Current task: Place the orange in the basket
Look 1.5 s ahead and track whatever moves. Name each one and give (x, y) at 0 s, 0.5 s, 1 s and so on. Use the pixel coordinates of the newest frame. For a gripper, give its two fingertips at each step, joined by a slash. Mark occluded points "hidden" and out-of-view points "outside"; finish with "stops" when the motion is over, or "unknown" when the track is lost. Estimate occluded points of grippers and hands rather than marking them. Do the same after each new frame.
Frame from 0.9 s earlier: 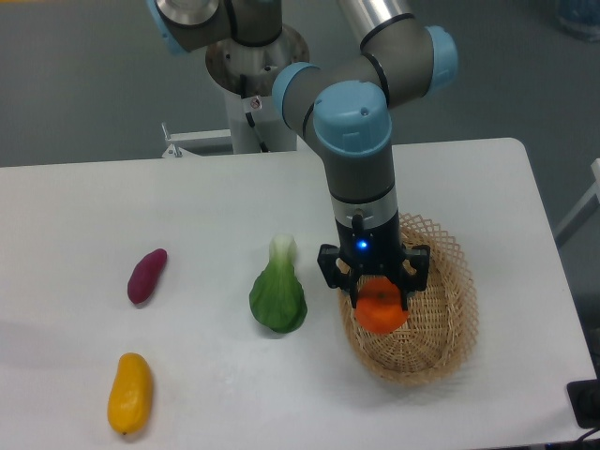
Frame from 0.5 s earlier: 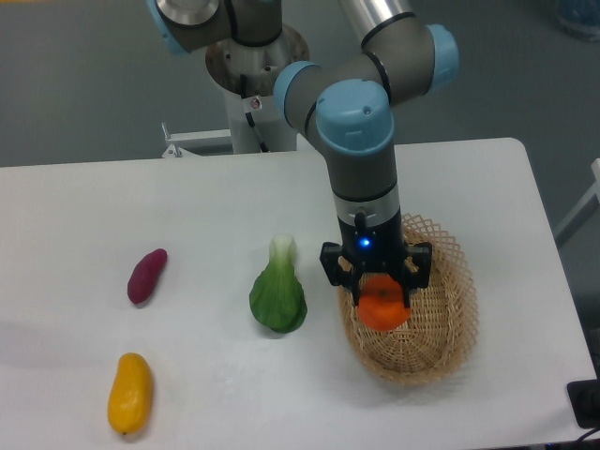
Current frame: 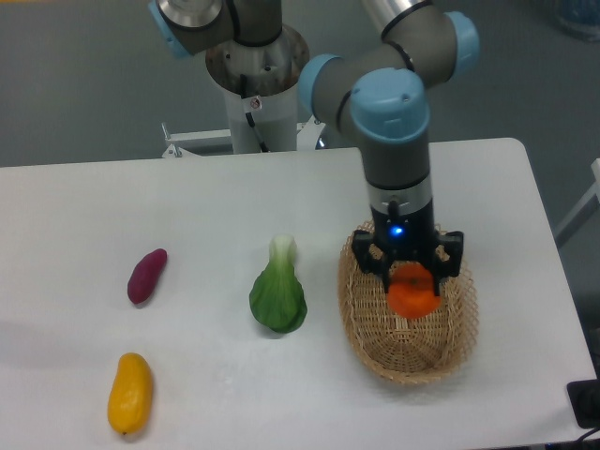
orange: (413, 292) (452, 272) (426, 280) (410, 286)
gripper: (426, 293)/(392, 291) (471, 268)/(439, 264) (448, 281)/(418, 276) (421, 285)/(392, 279)

